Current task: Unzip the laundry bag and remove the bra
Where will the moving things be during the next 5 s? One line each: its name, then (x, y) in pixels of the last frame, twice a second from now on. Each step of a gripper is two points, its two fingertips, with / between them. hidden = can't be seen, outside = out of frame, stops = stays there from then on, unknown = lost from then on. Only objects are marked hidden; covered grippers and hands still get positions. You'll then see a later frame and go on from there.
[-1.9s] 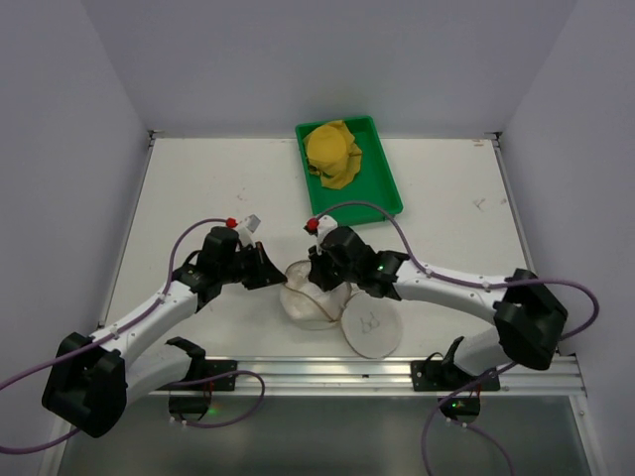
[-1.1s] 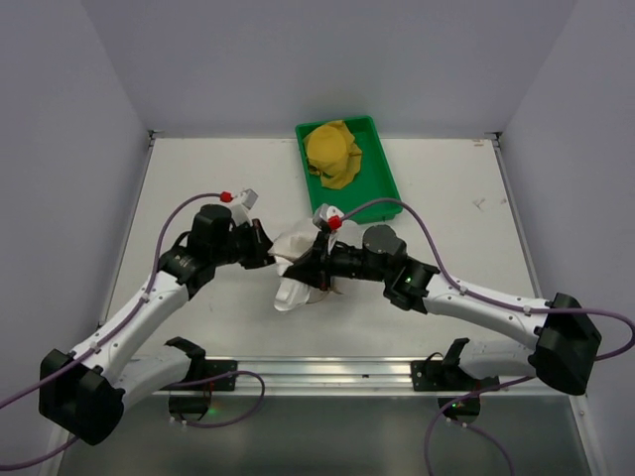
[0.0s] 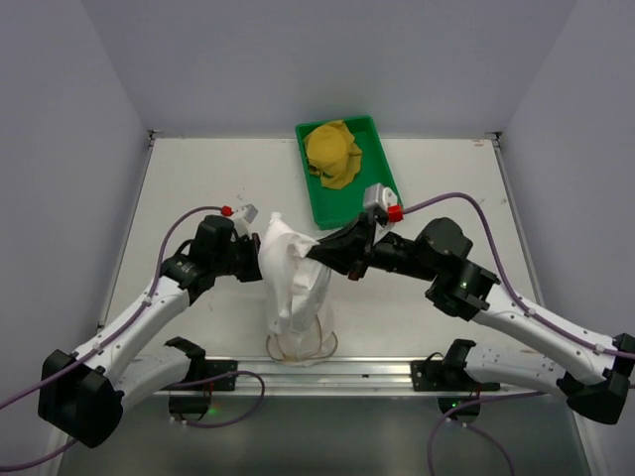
white mesh laundry bag: (300, 320) (295, 328) (295, 328) (295, 328) (296, 310) (299, 290) (301, 283) (303, 283) (315, 275) (313, 256) (307, 244)
white bra: (293, 277) (321, 186) (352, 181) (344, 183) (342, 186) stops
robot's left gripper: (280, 271)/(280, 271) (278, 284)/(278, 284) (278, 284)/(278, 284) (278, 286)/(278, 286) (280, 278)/(280, 278) (294, 244)/(294, 244) (284, 240)/(291, 237) (249, 273)/(272, 265) (258, 304)/(272, 297) (255, 288)/(271, 280) (274, 273)/(287, 274)
robot's right gripper: (304, 248)/(304, 247) (335, 163)/(336, 162) (359, 154)/(359, 154) (357, 159)/(358, 159) (338, 165)/(366, 164) (328, 241)/(354, 232) (303, 281)/(330, 270) (287, 258)/(315, 241) (323, 248)/(323, 247) (319, 221)/(320, 221) (315, 213)/(315, 213)

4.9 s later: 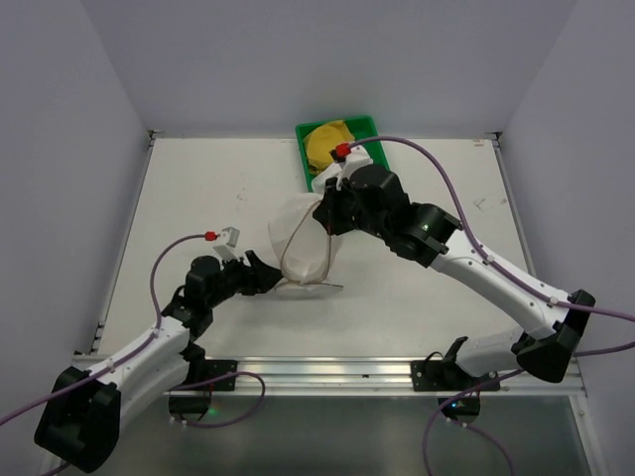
white mesh laundry bag: (307, 244) (309, 243) (309, 241) (309, 237) (316, 246) (323, 274) (326, 296) (313, 282) (303, 270) (291, 270) (279, 271)
robot's left gripper: (269, 272)/(284, 272) (297, 293)/(305, 300) (287, 268)/(300, 280) (293, 275)/(305, 292) (307, 289)/(310, 293) (312, 298)/(312, 298) (307, 309)/(307, 309) (303, 296)/(303, 296) (298, 286)/(298, 286) (296, 284)/(296, 284) (255, 246)/(278, 229)
robot's right gripper: (315, 213)/(315, 212) (312, 216)/(312, 216) (309, 219)/(309, 218) (312, 208)/(312, 208) (317, 205)/(317, 205) (328, 240)/(328, 240) (341, 259)/(342, 259) (330, 275)/(354, 253) (315, 324)/(330, 293) (321, 307)/(322, 307) (311, 299)/(312, 298)

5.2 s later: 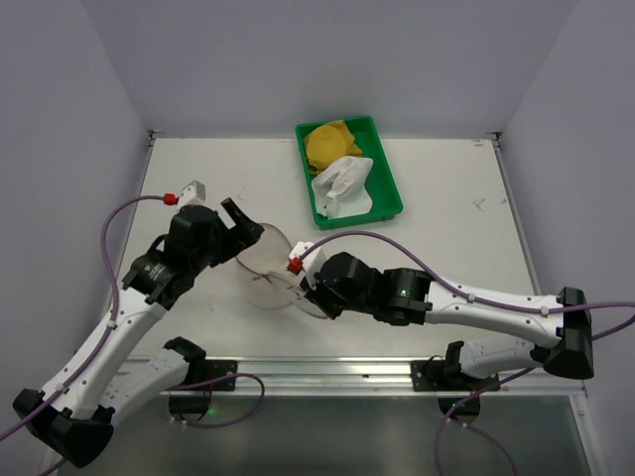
white mesh laundry bag: (275, 272) (275, 284) (288, 297) (286, 295) (288, 293) (293, 286) (295, 285) (297, 281) (298, 278) (303, 285) (303, 289)
robot's left gripper: (234, 244)/(261, 228) (237, 267)/(257, 259) (299, 255)/(308, 257) (289, 256)/(313, 260) (255, 232)/(282, 227) (246, 298)/(266, 288) (252, 305)/(265, 297) (268, 294)/(268, 294) (268, 295)/(268, 295) (268, 301)/(268, 301) (264, 307)/(264, 307)
robot's right gripper: (310, 298)/(310, 297) (305, 309)/(305, 308) (298, 312)/(298, 312) (299, 296)/(299, 296) (304, 299)/(305, 298) (309, 290)/(310, 290) (312, 290)/(312, 289) (311, 286)/(311, 286) (314, 264)/(314, 263) (323, 271)/(323, 271) (327, 264)/(335, 265)

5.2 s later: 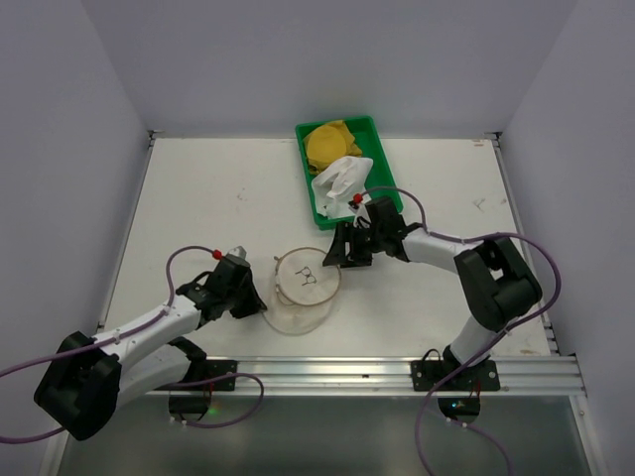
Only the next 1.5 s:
robot's left gripper: (264, 308)/(264, 308) (246, 290)/(276, 279) (197, 208)/(233, 199) (119, 221)/(159, 210)
robot's right gripper: (324, 263)/(340, 265) (341, 232)/(368, 231) (449, 195)/(488, 200) (502, 230)/(548, 232)

